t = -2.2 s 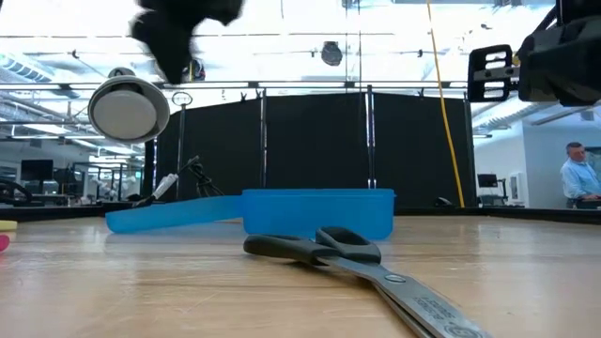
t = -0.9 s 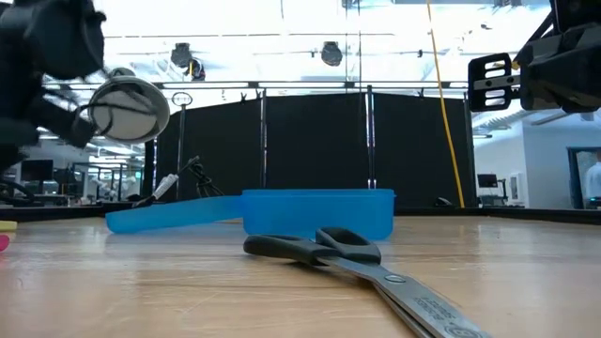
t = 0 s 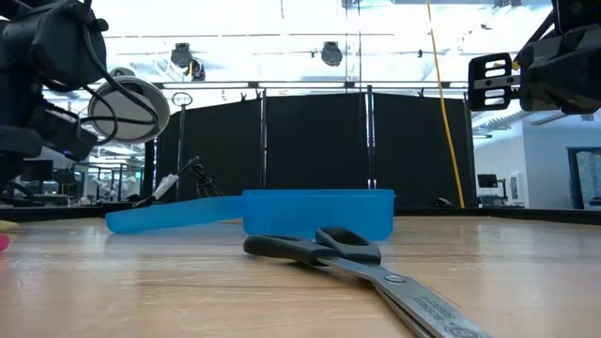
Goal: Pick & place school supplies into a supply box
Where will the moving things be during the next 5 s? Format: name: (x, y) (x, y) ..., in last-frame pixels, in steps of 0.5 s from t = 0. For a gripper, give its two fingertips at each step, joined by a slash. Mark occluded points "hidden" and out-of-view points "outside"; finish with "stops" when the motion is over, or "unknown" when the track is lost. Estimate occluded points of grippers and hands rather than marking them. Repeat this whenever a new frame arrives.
pink and yellow marker: (4, 225) (13, 217) (34, 157) (187, 116) (231, 150) (267, 189) (283, 212) (281, 220) (280, 228) stops
left gripper: outside (2, 223)/(13, 216) (77, 162)/(87, 157) (232, 102)/(241, 98) (267, 134)/(277, 130) (294, 173)/(303, 170) (286, 166)/(295, 162) (249, 117)/(258, 115) (211, 69)/(220, 67) outside outside

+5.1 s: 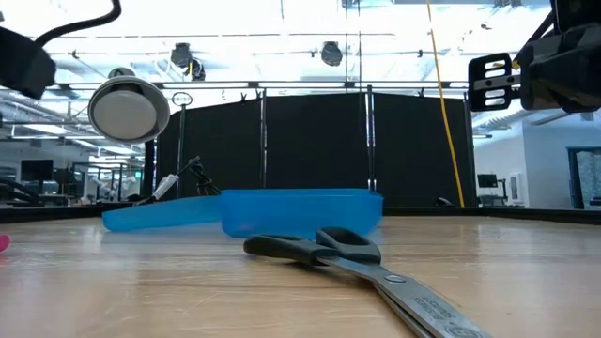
yellow highlighter: hidden hidden hidden hidden (16, 205) (49, 136) (257, 108) (280, 164) (302, 220) stops
left gripper: outside outside outside outside outside (2, 144)/(13, 137) (269, 107)/(281, 103) (282, 164)/(298, 159) (295, 221)/(316, 215) (302, 178)/(342, 166) outside

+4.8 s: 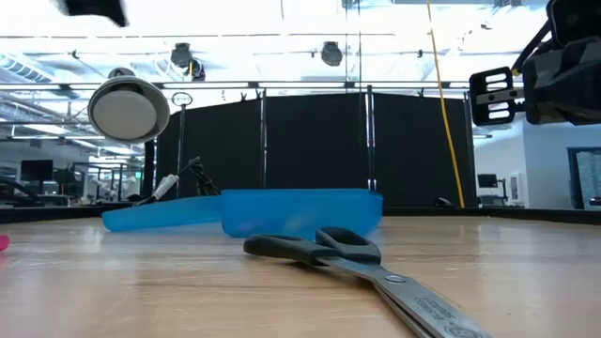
pink highlighter: (3, 242) (3, 242) (3, 242) (7, 245) (180, 131) (289, 144) (289, 219) (294, 223) stops
left gripper: outside outside outside outside (270, 75)/(285, 69) (293, 143)/(307, 141) (287, 215)/(306, 209) (279, 207)/(316, 195) outside (156, 49)/(166, 42) (146, 106)/(153, 98)

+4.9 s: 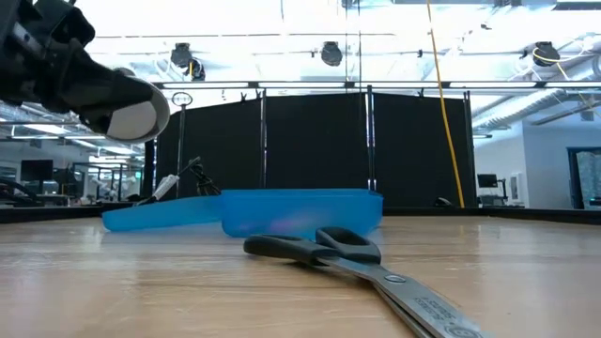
black-handled scissors: (362, 272) (362, 272) (362, 272) (362, 272) (409, 270) (467, 268) (479, 268) stops
left gripper: (147, 100)/(154, 91) (141, 132)/(147, 126) (133, 157)/(140, 150) (136, 151)/(142, 146) (135, 151)/(142, 146) (134, 152)/(141, 147) (134, 151)/(141, 146) (143, 147)/(151, 143) (149, 146)/(157, 140) (150, 149)/(158, 142) (151, 152)/(158, 145)
right gripper: outside (269, 73)/(283, 84) (254, 106)/(293, 140) (276, 201)/(319, 229) (295, 162)/(332, 192) (314, 90)/(342, 124) (344, 95)/(365, 102) (411, 115)/(451, 124) (410, 148)/(448, 158) (375, 140)/(414, 164) (381, 114)/(400, 134)

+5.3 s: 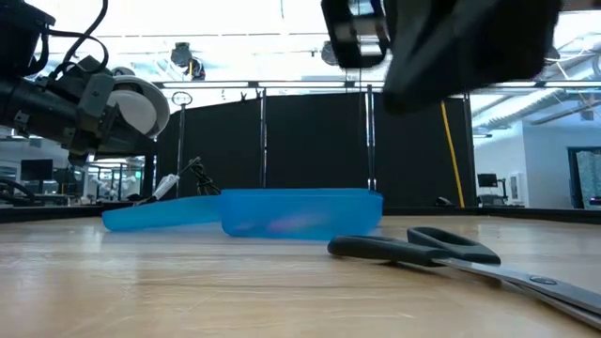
black-handled scissors: (479, 268) (479, 268) (492, 268) (545, 266) (563, 258) (569, 255) (575, 253) (575, 251) (577, 251) (578, 253) (582, 248)
left gripper: (151, 154)/(159, 146) (151, 155)/(159, 147) (151, 158)/(159, 150) (151, 159)/(159, 151) (151, 159)/(159, 151) (150, 163)/(157, 157) (149, 168)/(156, 163) (148, 174)/(154, 169) (146, 180)/(152, 175) stops
right gripper: (391, 98)/(394, 111) (358, 253)/(371, 274) (388, 255)/(398, 276) (488, 261)/(507, 284) (584, 258)/(599, 282) outside outside (481, 205)/(487, 212) (486, 240)/(491, 247) (485, 243)/(490, 250) (497, 239)/(502, 248)

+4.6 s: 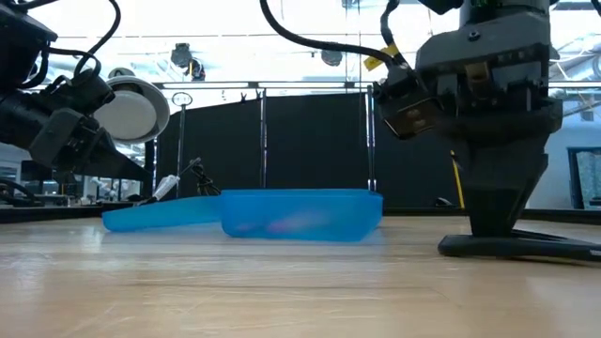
black-handled scissors: (578, 253) (583, 247) (551, 248) (543, 249) (543, 249) (543, 249) (543, 250) (542, 251) (533, 251) (522, 250) (504, 215)
right gripper: (485, 243)/(490, 251) (500, 238)/(505, 248) (455, 168)/(460, 177) (445, 184)/(449, 193) (449, 209)/(452, 220) (452, 230)/(456, 242) (453, 244)/(457, 256) (448, 246)/(452, 258) (435, 247)/(437, 259) (419, 247)/(421, 257) (408, 210)/(411, 217)

